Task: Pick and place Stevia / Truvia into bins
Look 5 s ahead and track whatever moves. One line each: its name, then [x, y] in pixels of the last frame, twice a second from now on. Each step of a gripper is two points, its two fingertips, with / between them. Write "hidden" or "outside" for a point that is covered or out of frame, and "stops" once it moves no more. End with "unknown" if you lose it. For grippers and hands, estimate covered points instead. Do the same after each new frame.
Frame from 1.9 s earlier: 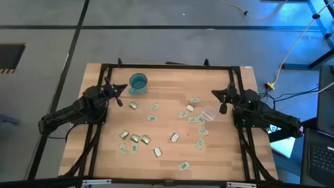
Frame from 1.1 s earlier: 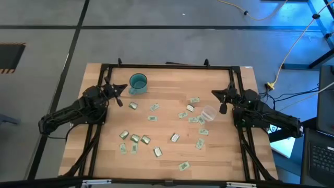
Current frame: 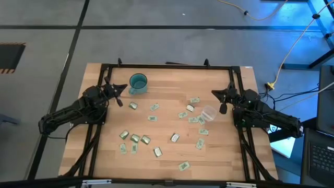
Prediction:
robot's left gripper: [128, 85]/[128, 85] [128, 85]/[128, 85] [127, 85]/[128, 85] [128, 85]/[128, 85] [128, 86]/[128, 86] [130, 89]/[130, 94] [139, 95]/[139, 100] [152, 102]/[153, 106] [159, 102]/[159, 106] stops
robot's right gripper: [212, 92]/[212, 91] [212, 92]/[212, 91] [212, 92]/[212, 91] [212, 92]/[212, 91] [212, 92]/[212, 91] [212, 92]/[212, 91] [212, 92]/[212, 91] [212, 92]/[212, 91] [213, 88]/[213, 87] [201, 92]/[201, 91] [195, 96]/[195, 95]

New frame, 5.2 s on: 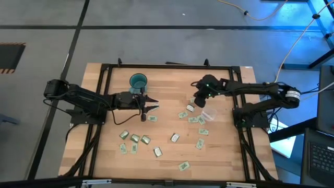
green sweetener packet: [195, 100] [195, 100] [195, 100] [195, 100] [195, 99] [195, 96] [203, 99] hidden hidden hidden [206, 115]
robot's right gripper: [194, 96]/[195, 95] [194, 98]/[196, 94] [196, 99]/[198, 96] [197, 100]/[199, 97] [199, 100]/[199, 99] [197, 93]/[197, 93] [207, 100]/[207, 100] [211, 112]/[211, 112] [210, 113]/[211, 113] [208, 113]/[209, 110] [193, 108]/[193, 105]

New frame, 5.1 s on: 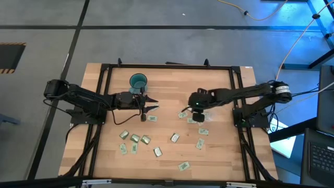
white and green sweetener packet: [190, 108] hidden [190, 108] [190, 108] hidden [206, 115] [206, 116] [206, 116] [206, 116] hidden [207, 116]
robot's right gripper: [192, 108]/[193, 105] [193, 110]/[193, 108] [194, 110]/[194, 108] [194, 109]/[194, 109] [198, 108]/[198, 108] [209, 114]/[209, 114] [210, 117]/[210, 117] [210, 118]/[210, 116] [205, 115]/[206, 112] [198, 113]/[198, 110] [198, 117]/[197, 114]

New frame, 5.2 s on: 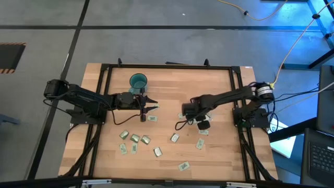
green sweetener packet: [200, 121] [200, 121] [200, 121] [199, 121] hidden hidden [192, 122] [193, 118] hidden hidden hidden
robot's right gripper: [198, 118]/[197, 115] [199, 119]/[198, 116] [198, 119]/[198, 116] [197, 120]/[196, 117] [199, 121]/[198, 118] [199, 120]/[199, 119] [194, 118]/[194, 118] [197, 111]/[197, 111] [207, 111]/[207, 111] [208, 114]/[208, 113] [208, 114]/[207, 110]

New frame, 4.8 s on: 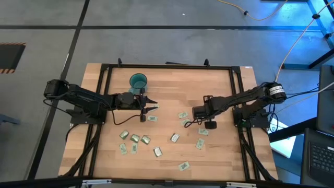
green sweetener packet: [186, 122] [186, 122] hidden hidden hidden hidden [208, 118] [207, 118] hidden hidden hidden
robot's right gripper: [207, 114]/[207, 112] [197, 113]/[197, 110] [188, 121]/[187, 118] [189, 124]/[189, 122] [191, 121]/[191, 121] [209, 114]/[209, 114] [212, 116]/[212, 116] [211, 116]/[211, 115] [208, 112]/[208, 109] [187, 110]/[187, 107] [185, 116]/[185, 113]

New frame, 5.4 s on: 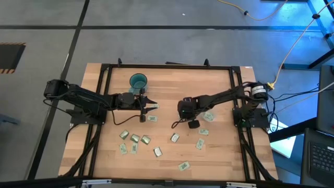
robot's right gripper: [187, 116]/[186, 114] [187, 115]/[187, 114] [187, 111]/[187, 111] [208, 109]/[208, 109] [211, 112]/[211, 112] [212, 114]/[212, 114] [212, 115]/[212, 114] [208, 115]/[209, 113] [203, 126]/[203, 123] [201, 131]/[200, 129] [201, 131]/[200, 129]

